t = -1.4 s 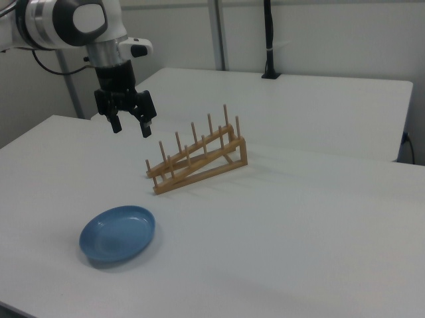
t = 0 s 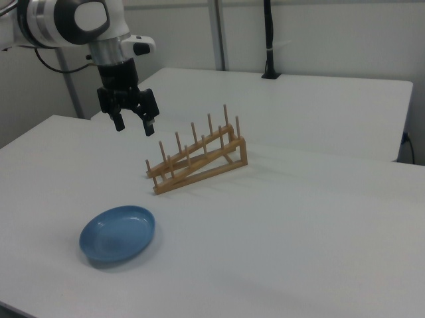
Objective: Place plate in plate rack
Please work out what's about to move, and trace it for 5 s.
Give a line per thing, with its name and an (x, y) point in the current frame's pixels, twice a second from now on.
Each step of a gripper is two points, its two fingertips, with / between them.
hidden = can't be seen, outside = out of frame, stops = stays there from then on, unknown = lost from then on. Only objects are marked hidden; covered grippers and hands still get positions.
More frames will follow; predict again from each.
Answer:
blue plate: (118, 234) (118, 234) (118, 234) (118, 234) (117, 234) (117, 234) (122, 210) (130, 182) (148, 135) (167, 105) (185, 106)
gripper: (150, 135)/(123, 130) (156, 140)/(126, 138) (170, 173)/(136, 174) (167, 204)/(145, 206) (166, 222)/(147, 224) (157, 229)/(151, 229) (157, 221)/(155, 221) (158, 169)/(156, 170) (158, 122)/(157, 123) (187, 85)/(186, 85) (201, 90)/(201, 90)

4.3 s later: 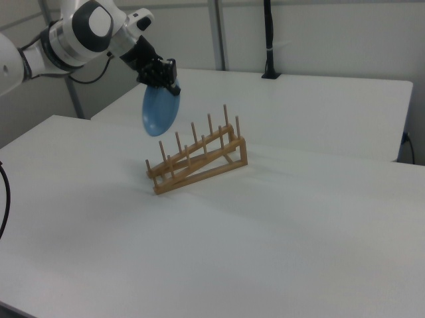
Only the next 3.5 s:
blue plate: (161, 105) (179, 105) (193, 108) (194, 122) (194, 133) stops
gripper: (179, 93)/(178, 93) (198, 84)/(197, 85) (203, 100)/(202, 100) (202, 110)/(199, 112) (200, 100)/(185, 108) (179, 102)/(164, 101) (143, 117)/(118, 114) (149, 132)/(122, 128)

